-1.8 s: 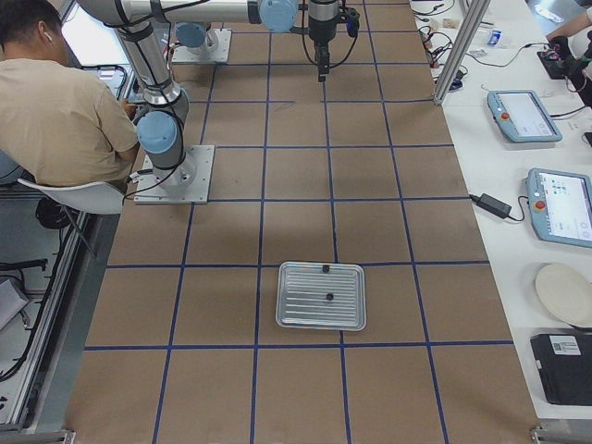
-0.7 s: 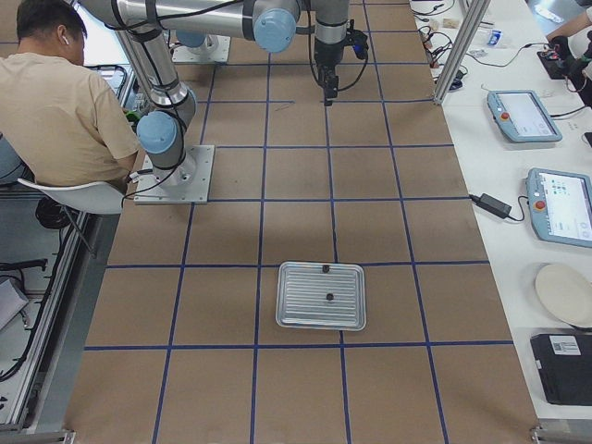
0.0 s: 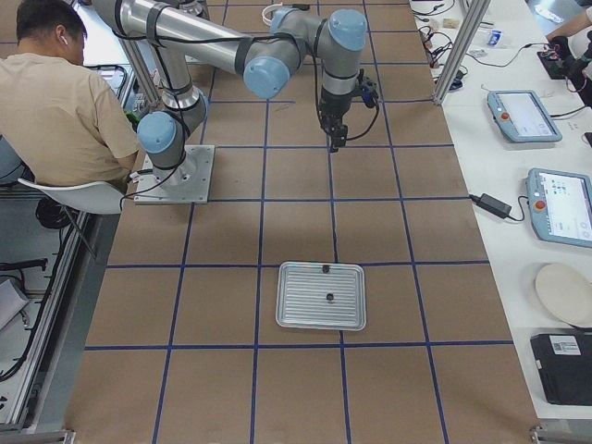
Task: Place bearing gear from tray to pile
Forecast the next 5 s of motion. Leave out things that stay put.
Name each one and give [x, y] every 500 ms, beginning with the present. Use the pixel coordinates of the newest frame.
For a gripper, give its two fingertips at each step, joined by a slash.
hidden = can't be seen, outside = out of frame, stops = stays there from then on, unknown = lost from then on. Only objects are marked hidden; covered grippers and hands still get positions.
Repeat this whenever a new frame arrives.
small black bearing gear: [329, 297] [329, 297] [329, 297] [329, 297] [329, 297] hidden hidden hidden hidden hidden [320, 94]
robot's right gripper: [329, 159]/[338, 183] [332, 235]/[343, 261] [327, 271]/[338, 297] [326, 280]/[336, 304] [325, 283]/[335, 306] [329, 290]/[335, 305] [333, 297]/[336, 304] [337, 277]/[339, 284] [356, 173]/[358, 179] [343, 115]/[344, 119] [323, 94]/[324, 97]

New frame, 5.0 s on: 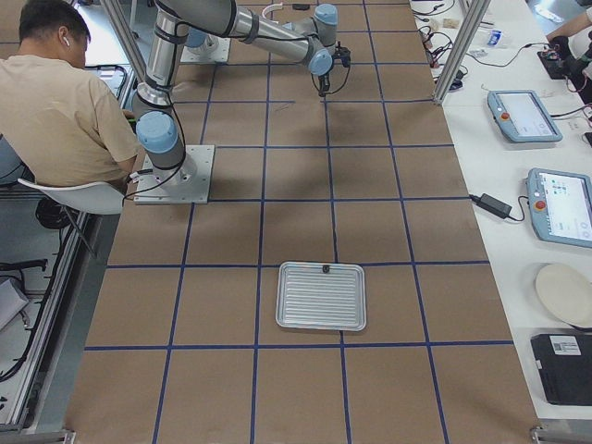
small black bearing gear: [321, 94] [314, 92] [311, 91] [311, 91] [311, 91] [311, 91] [311, 91] [311, 91] [311, 90] [324, 53] [335, 19]
robot's left gripper: outside/[316, 0] outside/[316, 2] outside/[319, 7] [319, 24]/[318, 36] [317, 56]/[315, 69] [314, 75]/[310, 88] [312, 81]/[309, 93] [311, 86]/[309, 92] [313, 87]/[312, 90] [325, 63]/[324, 66] [334, 18]/[333, 21]
robot's right gripper: [325, 95]/[326, 99] [310, 86]/[311, 90] [327, 93]/[332, 105] [342, 125]/[355, 141] [336, 184]/[356, 202] [323, 237]/[348, 253] [326, 261]/[354, 268] [320, 266]/[348, 271] [313, 267]/[340, 273] [313, 268]/[338, 273] [323, 271]/[332, 273]

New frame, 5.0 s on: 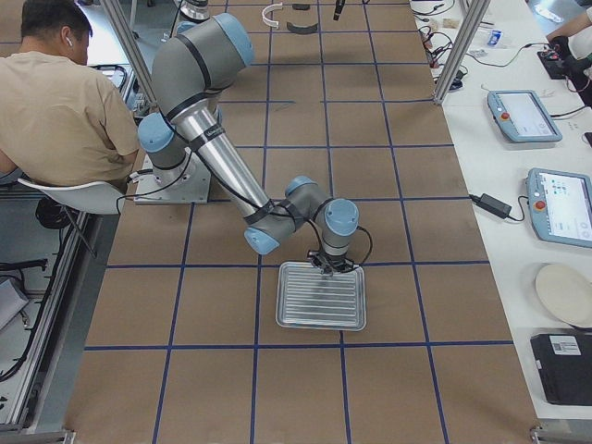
small black bearing gear: [336, 19] [326, 17] [317, 15] [307, 13] hidden hidden hidden hidden hidden hidden hidden
small black bearing gear: [326, 268] [337, 240] [349, 211] [360, 183] [338, 134] [316, 86] [312, 87] [309, 88] stops
robot's left gripper: [334, 21]/[333, 24] [327, 3]/[326, 6] outside/[314, 2] [306, 12]/[306, 14] [302, 17]/[302, 20] [302, 17]/[302, 20] [311, 0]/[310, 9] outside [333, 4]/[335, 15] [331, 40]/[332, 52] [320, 66]/[320, 80]
robot's right gripper: [322, 271]/[332, 274] [329, 269]/[334, 271] [336, 250]/[341, 253] [356, 189]/[360, 192] [348, 119]/[350, 122] [315, 85]/[316, 88] [306, 80]/[306, 84] [329, 76]/[330, 90] [335, 68]/[337, 86] [313, 54]/[315, 72] [324, 63]/[327, 82]

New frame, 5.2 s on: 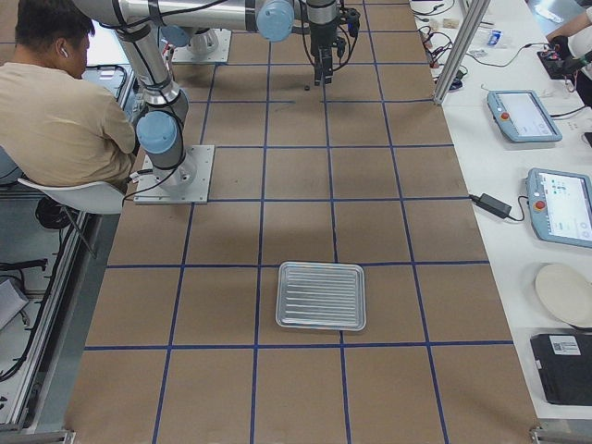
robot's left gripper: [316, 72]/[316, 85] [312, 78]/[311, 90] [310, 83]/[309, 92] [309, 86]/[309, 92] [312, 84]/[312, 86] [330, 53]/[330, 55] [332, 14]/[332, 16] [319, 4]/[319, 6] [311, 10]/[310, 12] [305, 17]/[305, 18] [304, 17]/[303, 18]

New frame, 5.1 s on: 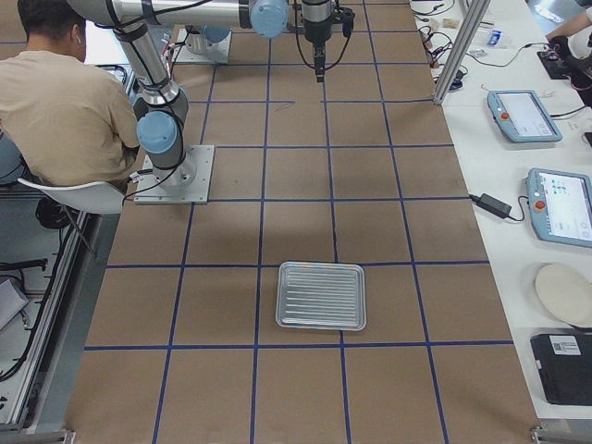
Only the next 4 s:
robot's left gripper: [303, 17]/[303, 18] [302, 15]/[301, 17] [303, 13]/[302, 16] outside/[306, 6] outside outside outside/[322, 2] outside/[311, 1] outside

